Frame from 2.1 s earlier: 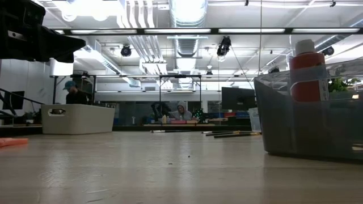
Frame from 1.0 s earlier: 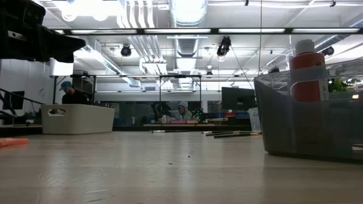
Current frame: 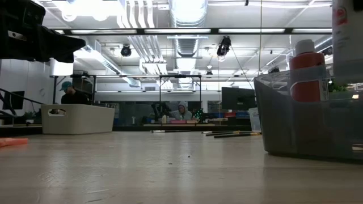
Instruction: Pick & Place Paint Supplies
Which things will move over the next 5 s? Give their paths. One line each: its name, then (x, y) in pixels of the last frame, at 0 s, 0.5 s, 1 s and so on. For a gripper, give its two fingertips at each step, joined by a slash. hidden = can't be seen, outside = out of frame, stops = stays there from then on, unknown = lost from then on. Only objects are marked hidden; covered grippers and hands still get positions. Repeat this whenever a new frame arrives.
translucent gray bin: (319, 112) (319, 112) (328, 112) (332, 112) stops
red paint bottle: (310, 97) (310, 97) (316, 97) stops
white paint bottle: (351, 29) (355, 57) (359, 83) (360, 93) stops

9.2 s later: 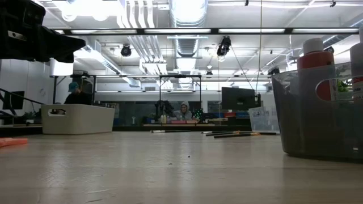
brown paint bottle with black label: hidden hidden hidden hidden hidden hidden hidden (344, 3) (329, 20) (326, 39) (322, 57)
robot's right gripper: outside outside outside outside outside outside outside outside outside/(327, 13) (319, 25)/(320, 37) (316, 40)/(318, 49)

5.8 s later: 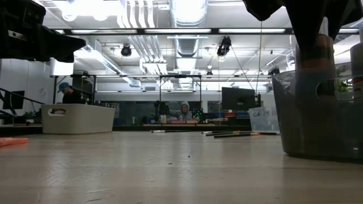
brown paint bottle with black label: (315, 69) (313, 69) (311, 69) (310, 77) (310, 90) (311, 97) (312, 103) stops
robot's right gripper: (309, 47)/(319, 56) (298, 44)/(316, 52) (296, 48)/(320, 52) (299, 57)/(325, 58) (295, 76)/(321, 77) (296, 80)/(322, 81) (291, 80)/(330, 82) (289, 79)/(330, 82) (287, 60)/(324, 64) outside/(307, 10) outside

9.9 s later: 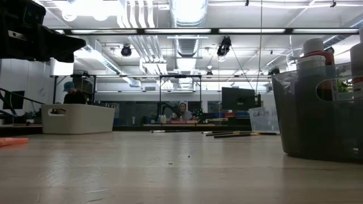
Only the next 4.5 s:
translucent gray bin: (332, 112) (332, 112) (332, 112) (332, 112) (332, 112) (332, 112) (332, 112) (332, 112) (328, 112) (324, 112)
brown paint bottle with black label: (313, 105) (313, 105) (313, 105) (313, 105) (313, 105) (313, 105) (313, 105) (313, 105) (309, 106) (305, 106)

